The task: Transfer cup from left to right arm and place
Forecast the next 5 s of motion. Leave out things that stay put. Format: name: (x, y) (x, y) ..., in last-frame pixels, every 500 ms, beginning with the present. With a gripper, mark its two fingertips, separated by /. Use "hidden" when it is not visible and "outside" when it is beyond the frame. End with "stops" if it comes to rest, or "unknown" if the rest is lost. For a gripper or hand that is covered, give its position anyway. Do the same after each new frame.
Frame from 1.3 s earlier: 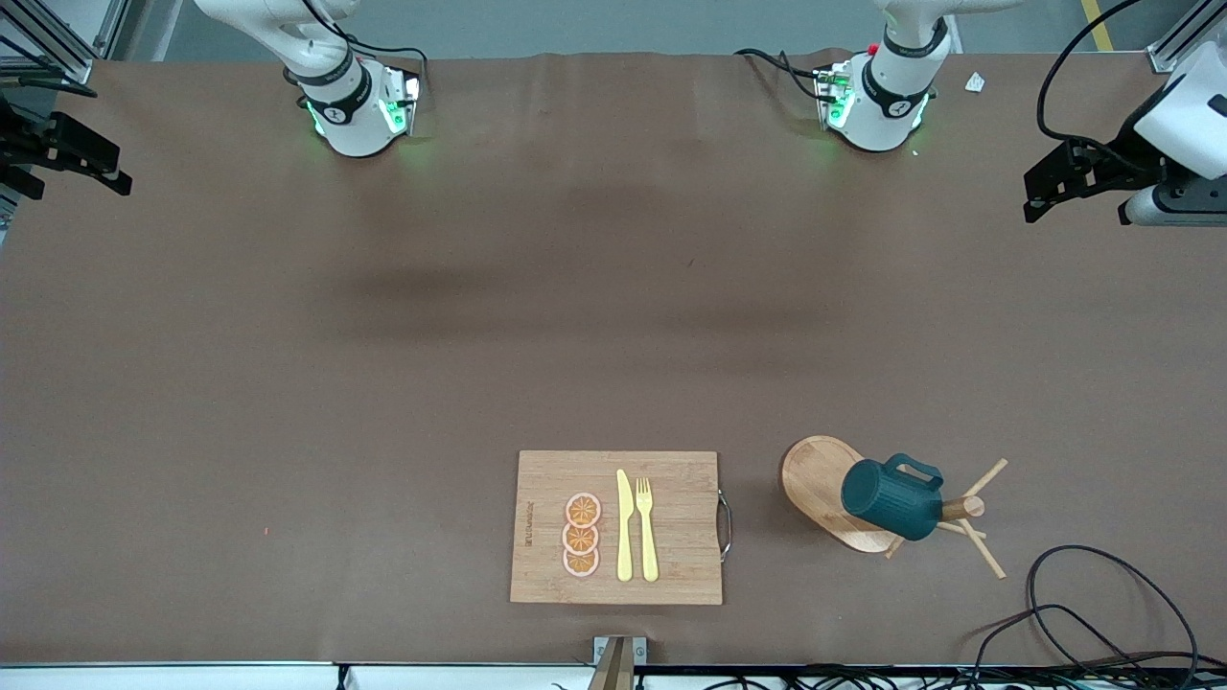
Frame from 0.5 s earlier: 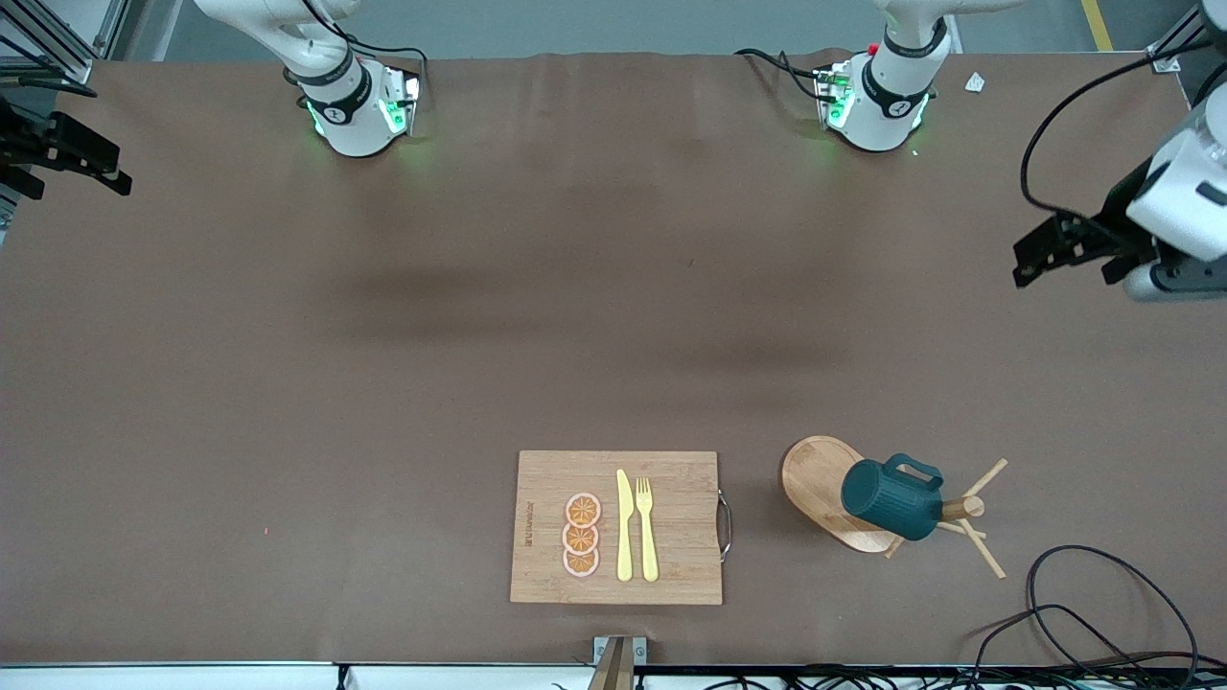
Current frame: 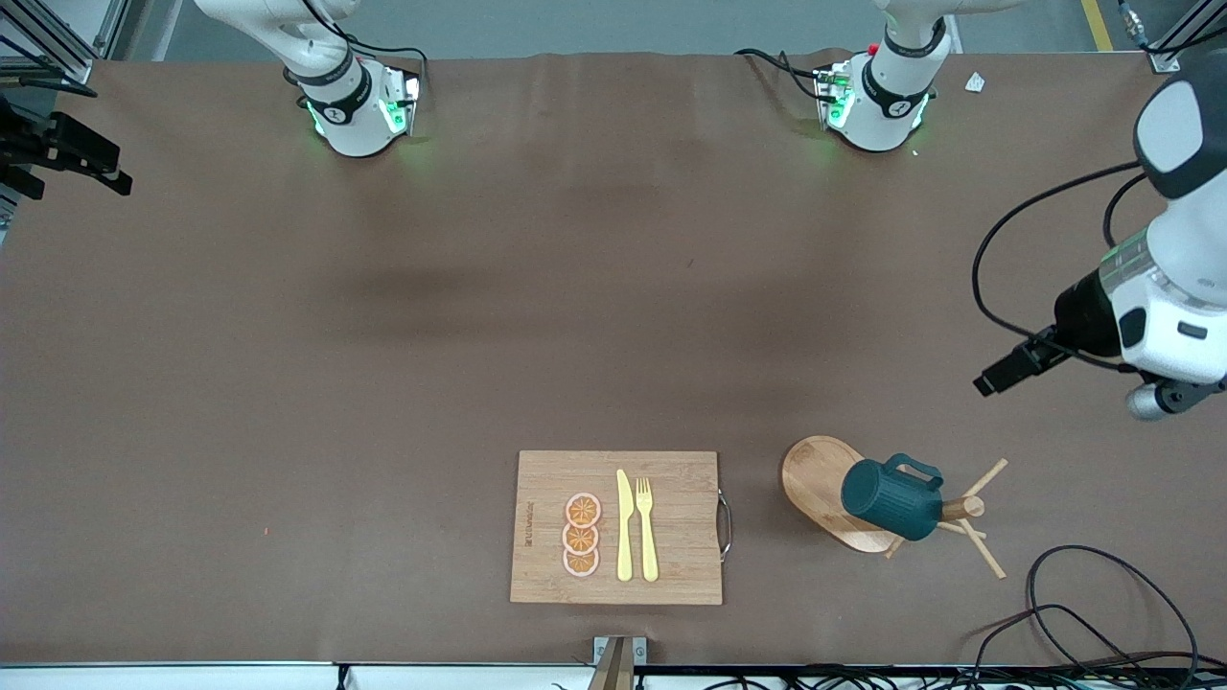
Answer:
robot's left gripper: (981, 389)/(1033, 357) (978, 453)/(995, 399) (963, 480)/(952, 422) (893, 471)/(887, 415) (888, 475)/(882, 419) (897, 490)/(889, 433) (900, 511)/(890, 452) (915, 519)/(904, 460) (909, 518)/(899, 459) (893, 515)/(885, 457) (891, 516)/(884, 462)

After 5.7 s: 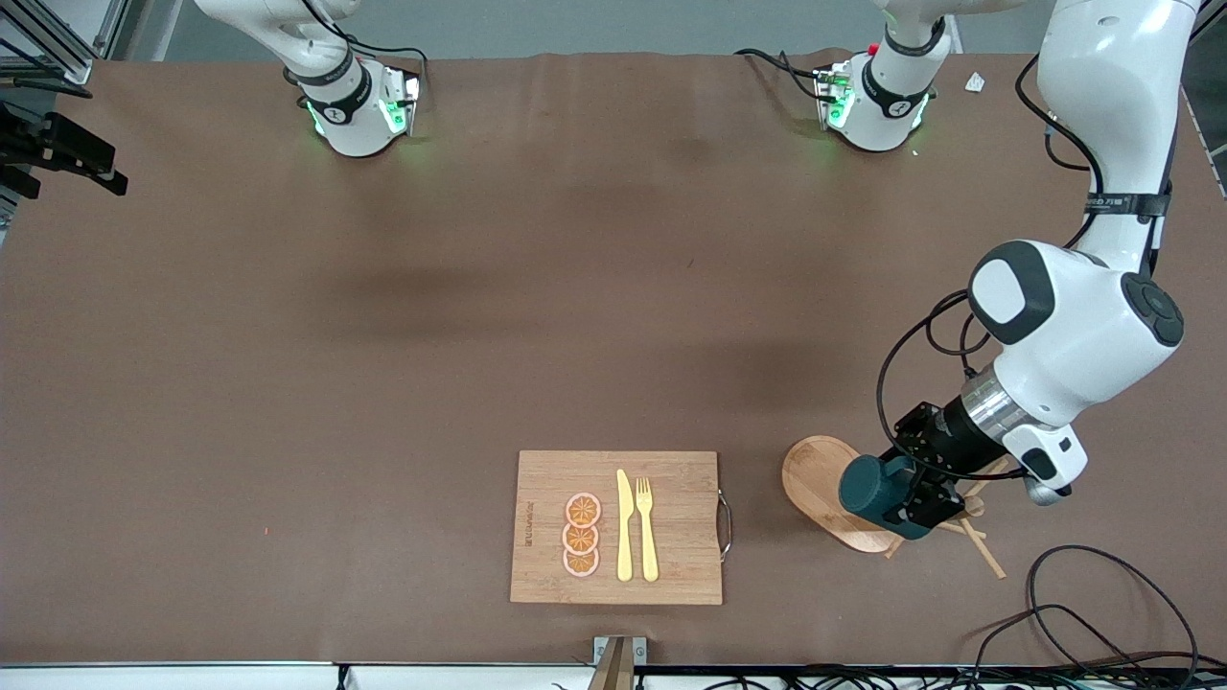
dark teal cup: (888, 493) (846, 477) (767, 447) (691, 417) (648, 391) (605, 365) (587, 359) (575, 356) (566, 354) stops
robot's left gripper: (889, 519)/(882, 469) (851, 502)/(851, 454) (742, 458)/(767, 421) (655, 420)/(691, 393) (605, 384)/(646, 365) (577, 362)/(618, 348) (562, 364)/(605, 357) (551, 362)/(595, 359) (548, 358)/(591, 358) (540, 343)/(589, 344) (535, 312)/(583, 310)
robot's right gripper: (41, 191)/(123, 188) (41, 191)/(123, 188) (42, 191)/(123, 188) (43, 190)/(124, 187) (42, 190)/(123, 187) (41, 189)/(123, 186) (37, 207)/(117, 206) (48, 243)/(125, 243) (69, 269)/(143, 267) (74, 263)/(146, 264) (94, 262)/(166, 265)

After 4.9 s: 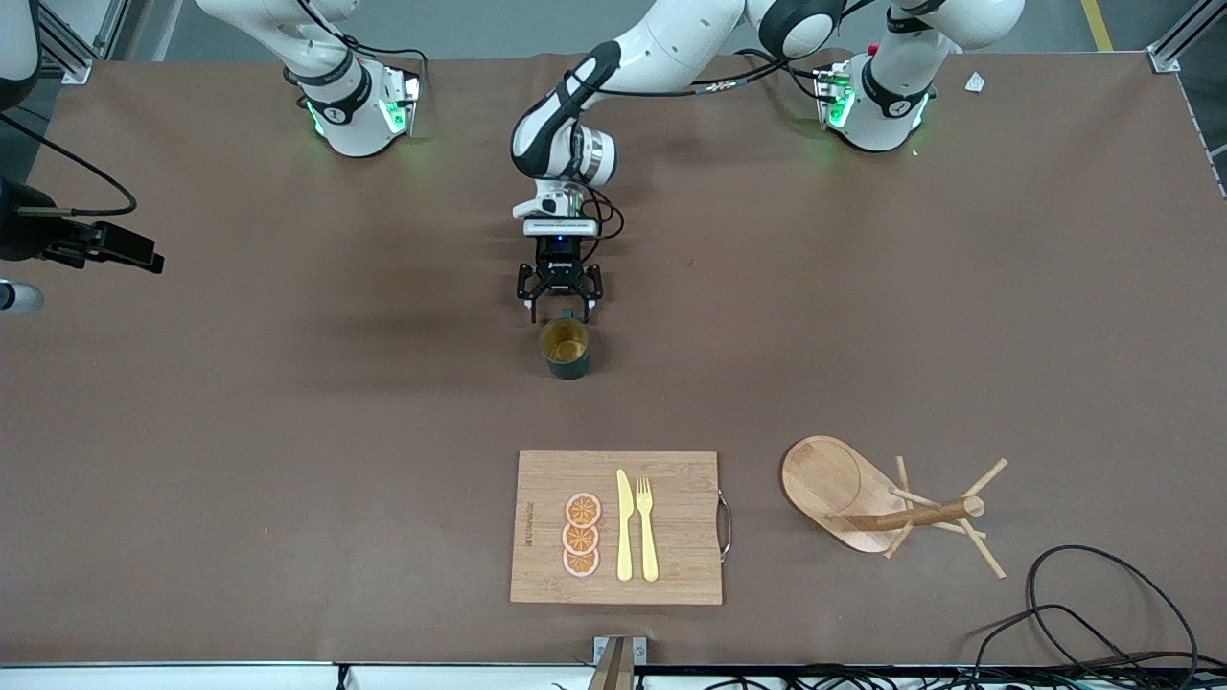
dark teal cup: (566, 347) (566, 347) (566, 347) (566, 347) (566, 347) (566, 347) (566, 347) (567, 347) (563, 348) (537, 353) (484, 355)
robot's left gripper: (536, 321)/(584, 321) (527, 283)/(575, 274) (537, 266)/(585, 246) (645, 343)/(691, 304) (791, 415)/(846, 378) (893, 408)/(960, 379) (950, 358)/(1026, 338) (1001, 332)/(1080, 315) (1050, 277)/(1134, 265) (1057, 237)/(1143, 231) (1052, 226)/(1137, 221)
robot's right gripper: (87, 261)/(158, 265) (145, 271)/(216, 276) (194, 301)/(259, 307) (248, 315)/(307, 323) (349, 315)/(404, 328) (462, 308)/(514, 318) (520, 313)/(566, 322) (532, 334)/(563, 342) (546, 340)/(548, 341) (529, 351)/(531, 351) (467, 368)/(469, 367)

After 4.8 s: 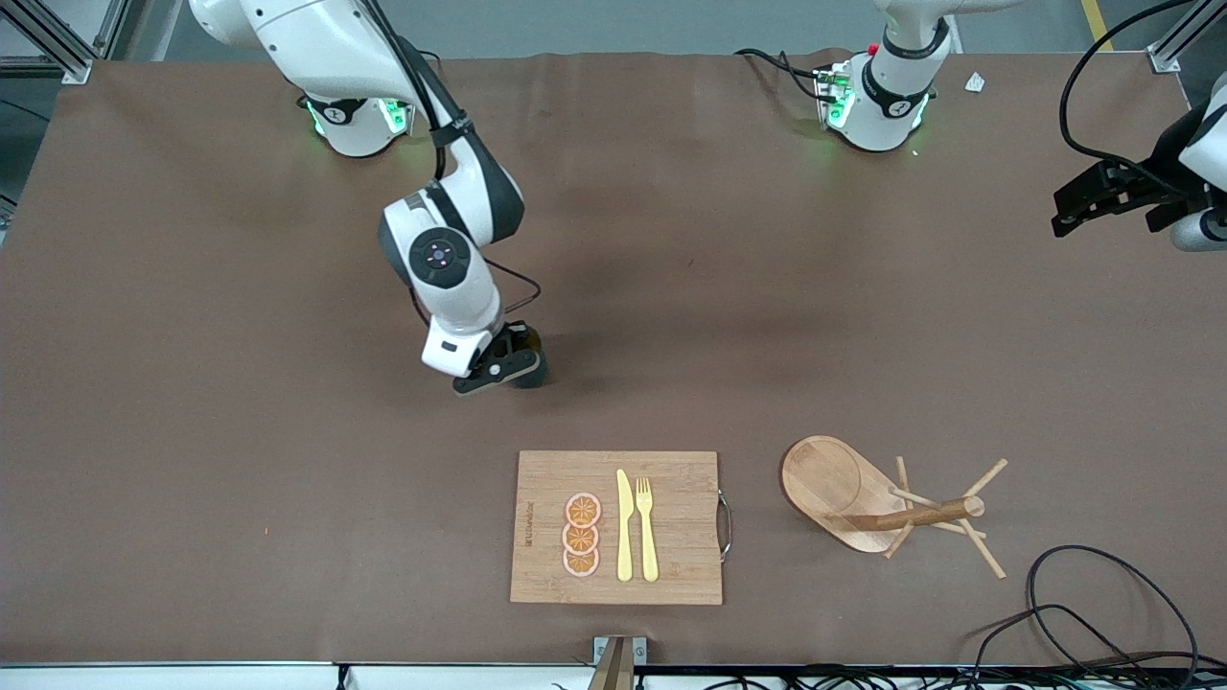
dark teal cup: (521, 357) (429, 354) (336, 351) (283, 345) stops
robot's left gripper: (1057, 230)/(1143, 225) (1041, 228)/(1126, 224) (1054, 235)/(1141, 235) (1053, 236)/(1139, 236) (1049, 238)/(1135, 237) (1048, 239)/(1133, 238) (1046, 239)/(1131, 239) (1048, 238)/(1133, 237) (1041, 237)/(1126, 237) (1015, 233)/(1097, 234) (1017, 229)/(1100, 230)
robot's right gripper: (495, 362)/(497, 361) (415, 369)/(416, 368) (316, 364)/(318, 363) (254, 361)/(255, 359) (260, 357)/(261, 355) (257, 361)/(260, 358) (237, 381)/(260, 345) (221, 363)/(267, 325) (180, 311)/(239, 286) (139, 274)/(207, 261) (120, 262)/(192, 252)

